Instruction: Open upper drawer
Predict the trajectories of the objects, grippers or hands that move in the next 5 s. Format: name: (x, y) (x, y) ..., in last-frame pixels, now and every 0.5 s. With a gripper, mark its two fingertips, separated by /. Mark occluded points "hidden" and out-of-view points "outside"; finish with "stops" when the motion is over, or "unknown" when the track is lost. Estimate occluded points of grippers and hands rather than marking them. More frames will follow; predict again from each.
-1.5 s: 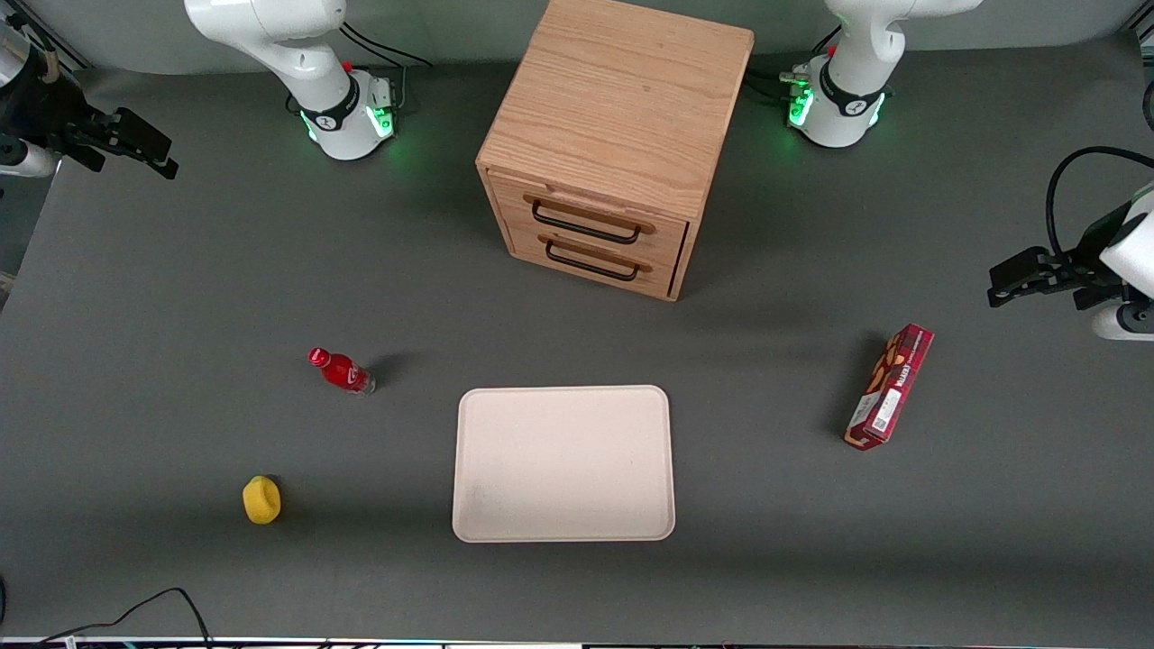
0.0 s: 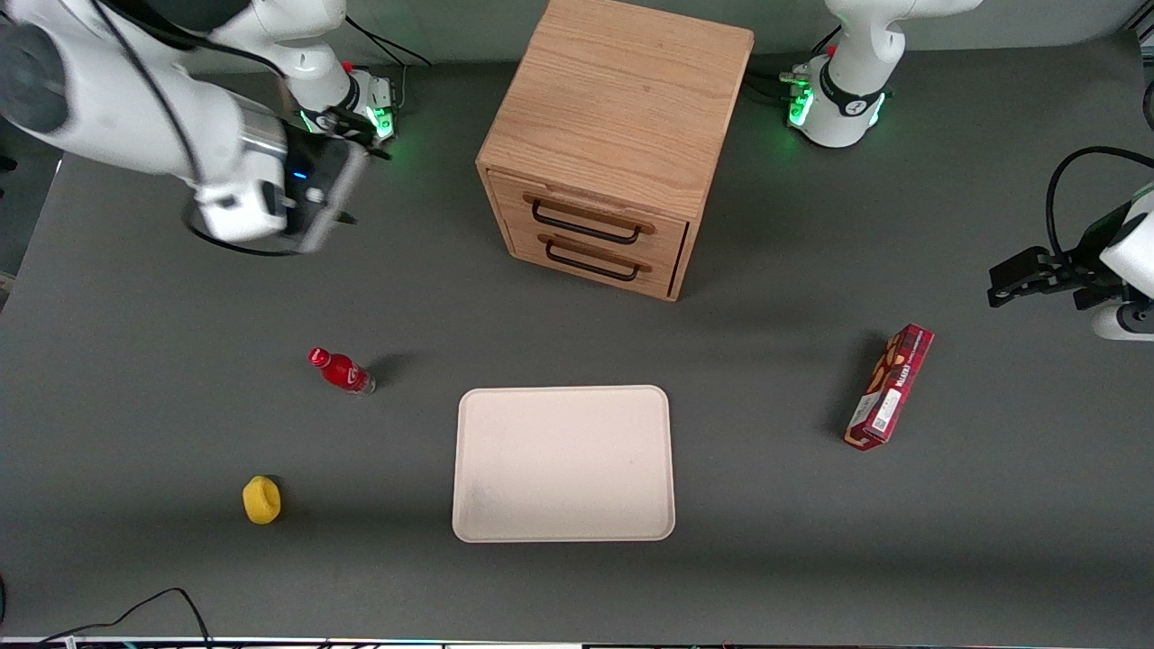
upper wooden drawer with black handle: (609, 148) (609, 148) (609, 148) (609, 148) (604, 163) (591, 202) (580, 233) (570, 263) (563, 281) stops
gripper: (353, 216)/(386, 157) (501, 253)/(519, 194) (551, 268)/(569, 212) (568, 277)/(587, 224) (563, 294)/(583, 242) (539, 341)/(563, 291) (522, 373)/(548, 324) (510, 399)/(539, 352) (489, 426)/(521, 380) (434, 415)/(478, 362) (247, 289)/(324, 254)

